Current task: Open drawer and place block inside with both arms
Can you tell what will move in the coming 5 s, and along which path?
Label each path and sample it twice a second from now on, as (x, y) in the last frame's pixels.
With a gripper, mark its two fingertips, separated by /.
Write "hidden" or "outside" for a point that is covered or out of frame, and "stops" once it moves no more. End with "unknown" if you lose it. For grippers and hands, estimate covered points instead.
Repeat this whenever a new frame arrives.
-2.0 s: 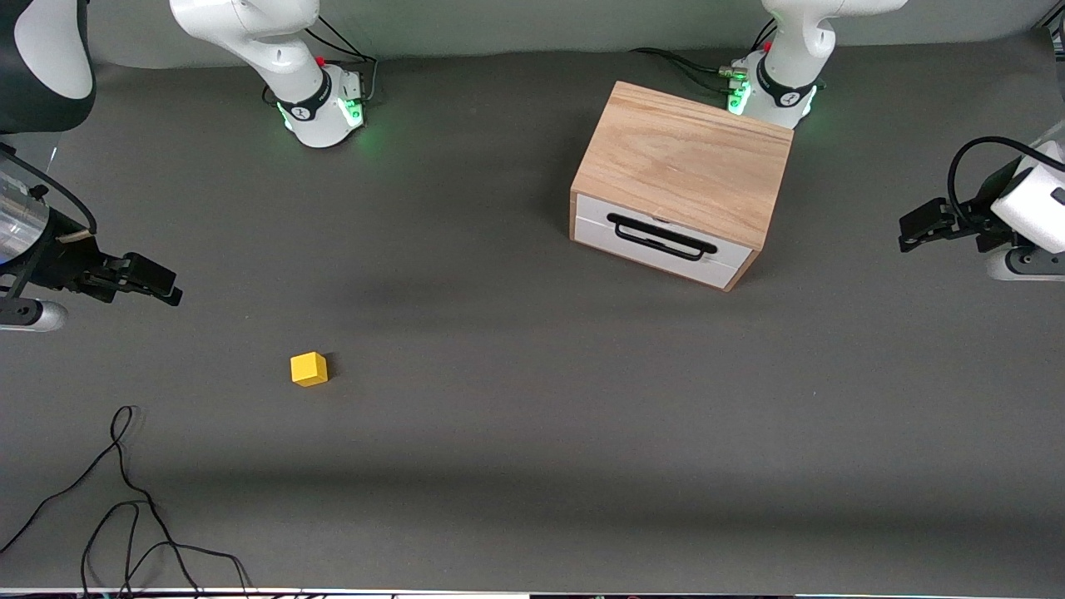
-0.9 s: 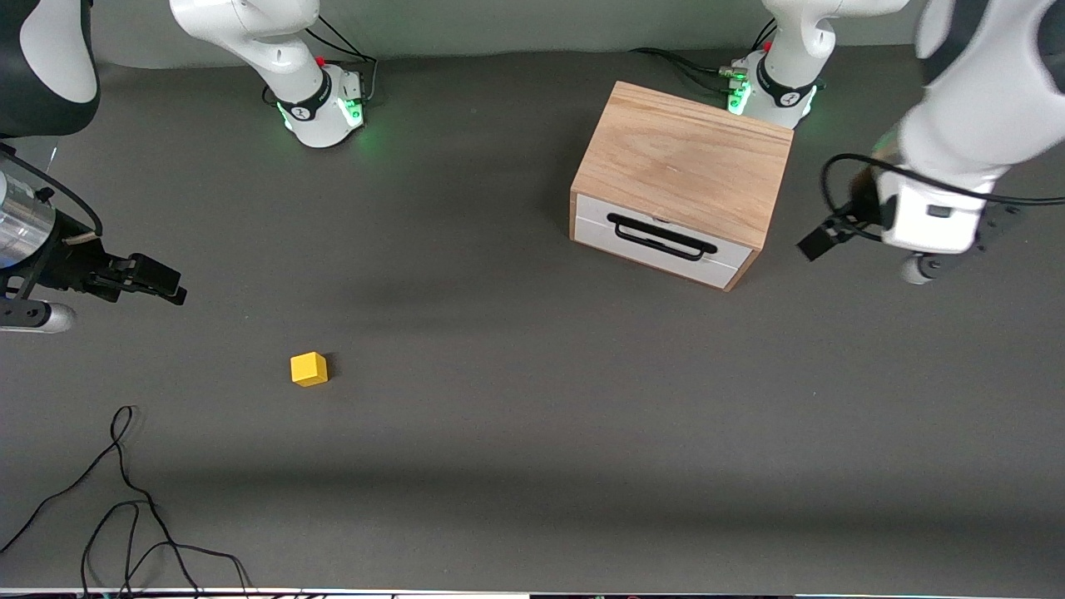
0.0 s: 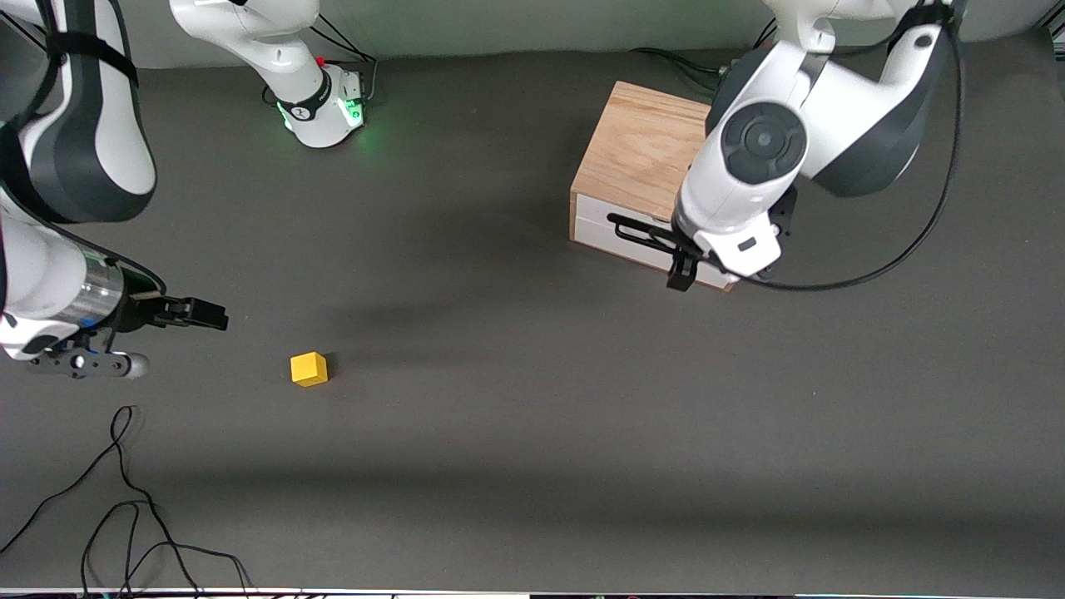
yellow block: (309, 369) (309, 369) (309, 369) (309, 369) (309, 369) (310, 369) (312, 369) (314, 369) (310, 369) (311, 359) (418, 312)
white-fronted wooden drawer: (671, 195) (671, 195) (671, 195) (671, 195) (669, 199) (663, 222) (655, 249) (649, 273) stops
robot's left gripper: (675, 275)/(689, 221) (661, 294)/(673, 245) (649, 289)/(662, 243) (646, 288)/(660, 243) (645, 297)/(659, 253) (639, 318)/(653, 273) (625, 361)/(640, 316) (617, 381)/(631, 336) (676, 400)/(699, 347) (847, 348)/(892, 302) (935, 274)/(1007, 261)
robot's right gripper: (168, 322)/(224, 325) (205, 357)/(256, 359) (250, 369)/(299, 367) (276, 374)/(322, 369) (288, 377)/(331, 369) (290, 375)/(333, 368) (296, 375)/(331, 368) (303, 375)/(327, 371) (300, 377)/(325, 373) (271, 374)/(301, 371) (343, 330)/(375, 333)

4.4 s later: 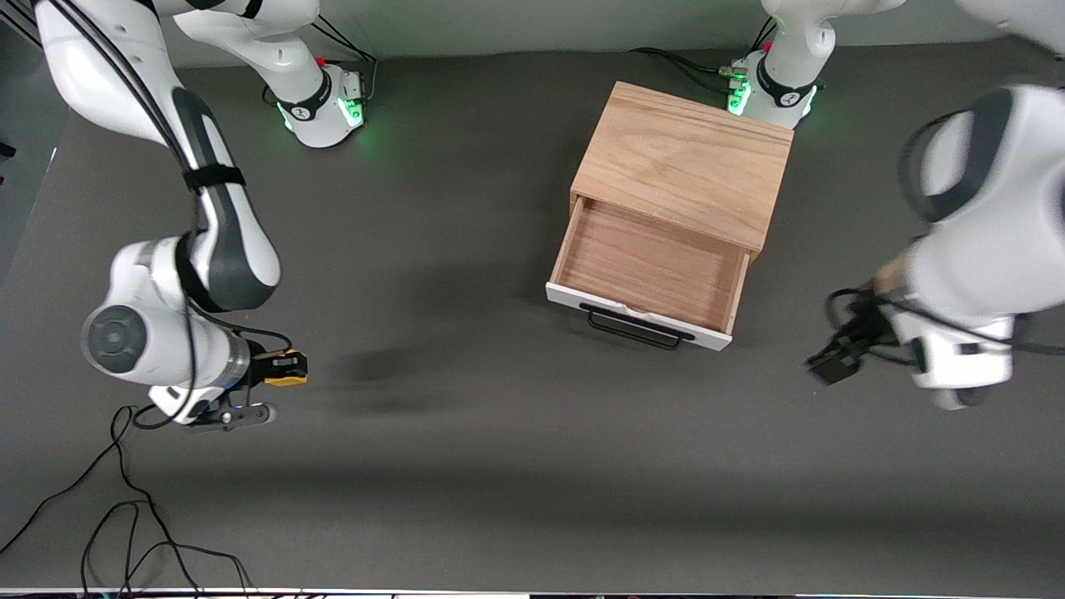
yellow block: (286, 369) (393, 323) (500, 277) (583, 248) (600, 252) (608, 253) (615, 253) stops
robot's left gripper: (809, 368)/(845, 317) (928, 290)/(995, 270) (929, 243)/(1003, 235) (922, 257)/(994, 249) (924, 254)/(996, 247) (920, 254)/(993, 249) (912, 254)/(985, 250) (916, 252)/(990, 250) stops
robot's right gripper: (274, 376)/(302, 372) (310, 344)/(342, 345) (474, 266)/(507, 274) (577, 244)/(608, 251) (583, 251)/(611, 257) (593, 252)/(620, 259) (603, 252)/(630, 258) (594, 250)/(639, 260) (585, 242)/(634, 254) (454, 267)/(512, 280) (273, 298)/(332, 308)

